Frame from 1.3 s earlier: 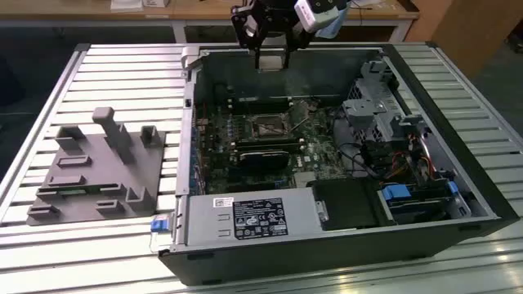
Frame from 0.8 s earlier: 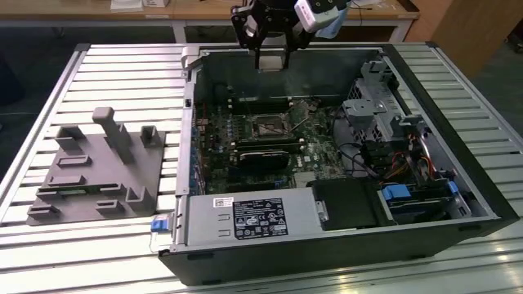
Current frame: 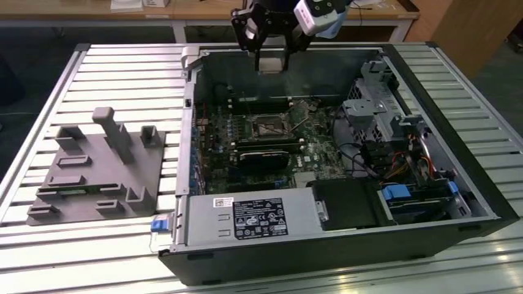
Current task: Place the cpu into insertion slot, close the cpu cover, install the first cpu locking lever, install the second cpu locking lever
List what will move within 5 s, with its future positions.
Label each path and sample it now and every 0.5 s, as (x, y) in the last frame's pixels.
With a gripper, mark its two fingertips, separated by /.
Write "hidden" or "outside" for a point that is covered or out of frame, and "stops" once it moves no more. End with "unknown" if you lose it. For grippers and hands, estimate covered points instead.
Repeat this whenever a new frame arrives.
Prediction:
silver CPU chip: (270, 65) (270, 67) (270, 68) (270, 70) (270, 71) (270, 73) (270, 75) (270, 76) (269, 78) (269, 80) (269, 83)
gripper: (282, 74)/(259, 74) (282, 76)/(259, 76) (282, 77)/(259, 78) (282, 79)/(259, 79) (282, 81)/(259, 81) (281, 82)/(259, 82) (281, 83)/(258, 83) (281, 85)/(258, 85) (281, 87)/(258, 87) (280, 89)/(258, 89) (280, 91)/(258, 91)

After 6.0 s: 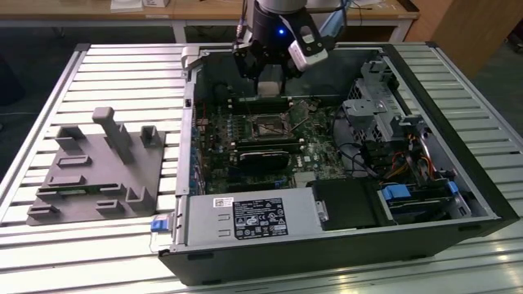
silver CPU chip: (268, 89) (268, 92) (268, 95) (267, 98) (267, 101) (267, 103) (267, 104) stops
gripper: (279, 96)/(258, 97) (279, 100)/(258, 100) (279, 103)/(258, 103) (278, 105)/(257, 106) (278, 107)/(257, 108) (278, 109)/(257, 110) (278, 110)/(257, 111) stops

